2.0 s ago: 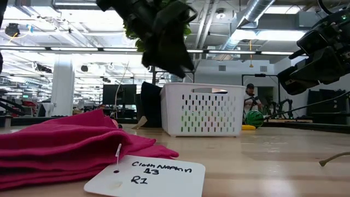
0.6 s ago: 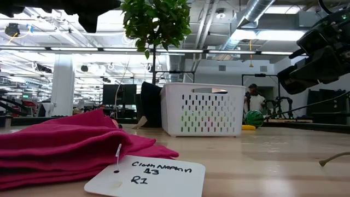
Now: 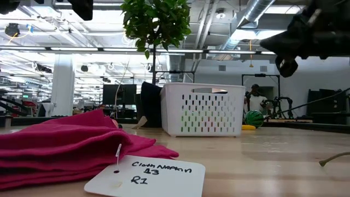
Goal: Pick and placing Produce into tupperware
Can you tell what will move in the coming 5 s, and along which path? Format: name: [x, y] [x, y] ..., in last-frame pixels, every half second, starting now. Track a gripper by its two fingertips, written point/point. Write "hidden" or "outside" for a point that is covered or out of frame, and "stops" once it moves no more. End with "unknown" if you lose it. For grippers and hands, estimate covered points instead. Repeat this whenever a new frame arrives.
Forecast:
robot's left gripper: outside outside [91, 16]/[85, 10] [83, 10]/[76, 3] [77, 41]/[70, 38] [69, 66]/[62, 65] stops
robot's right gripper: [261, 41]/[260, 44] [271, 67]/[272, 68] [278, 71]/[280, 72] [278, 66]/[280, 67] [253, 75]/[255, 76] [247, 84]/[249, 85] [255, 92]/[258, 92] [261, 94]/[264, 93] [254, 93]/[257, 93] [250, 94]/[262, 96] [244, 101]/[269, 106]

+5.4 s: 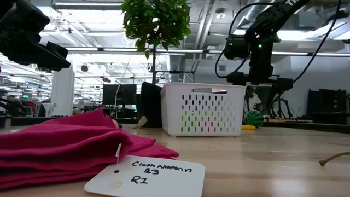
robot's right gripper: [243, 103]/[266, 108] [244, 104]/[267, 110] [243, 105]/[266, 111] [244, 106]/[268, 111] [246, 104]/[270, 107] [247, 108]/[273, 109] [241, 116]/[265, 114] [241, 118]/[265, 116] [241, 119]/[265, 117] [242, 123]/[266, 123] [245, 124]/[261, 123]

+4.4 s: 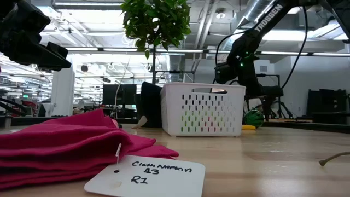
green striped toy watermelon: [254, 119] [254, 119] [256, 119] [256, 119] [255, 119] [255, 119] [255, 119] [253, 119] [250, 116] [246, 103] [241, 83]
robot's right gripper: [242, 123]/[267, 122] [244, 124]/[262, 123] [245, 123]/[259, 123] [248, 118]/[271, 116] [245, 112]/[266, 111] [244, 115]/[266, 114] [244, 122]/[266, 121] [245, 122]/[262, 121] [242, 122]/[259, 121] [236, 105]/[253, 105] [226, 86]/[247, 87]

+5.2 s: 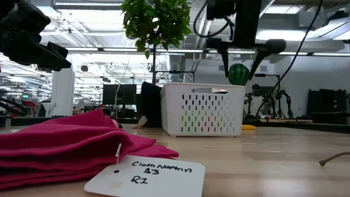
green striped toy watermelon: [239, 75] [227, 56] [211, 72] hidden hidden hidden hidden hidden hidden hidden hidden
robot's right gripper: [227, 77]/[249, 80] [212, 55]/[236, 65] [188, 75]/[215, 87] [185, 78]/[218, 90] [211, 59]/[248, 73] [255, 19]/[308, 56] [308, 93]/outside [346, 71]/outside [336, 112]/outside [348, 141]/outside outside

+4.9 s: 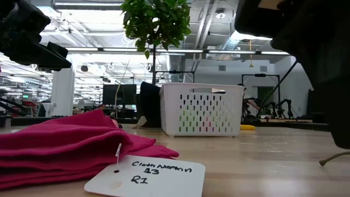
red cherry with stem: [341, 156] [341, 156] [342, 156] [342, 156] [334, 153] [316, 145] [279, 110] [242, 91] [216, 74] hidden hidden
robot's right gripper: outside outside outside outside outside [321, 156]/[347, 162] [277, 114]/[290, 117] [227, 96]/[234, 98] [211, 79]/[217, 81] [203, 74]/[208, 76] [199, 83]/[209, 86]

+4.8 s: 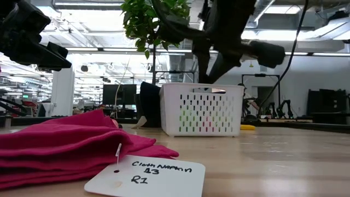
white perforated plastic basket: [201, 109] [212, 109] [223, 109] [228, 108] stops
dark cloth with tag: [152, 105] [158, 101] [163, 96] [167, 96] [168, 99] [169, 102] stops
robot's right gripper: [200, 86]/[206, 88] [199, 83]/[218, 87] [235, 78]/[260, 83] [250, 64]/[268, 69] [299, 73]/[331, 75] outside outside [303, 84]/[343, 80] outside outside outside

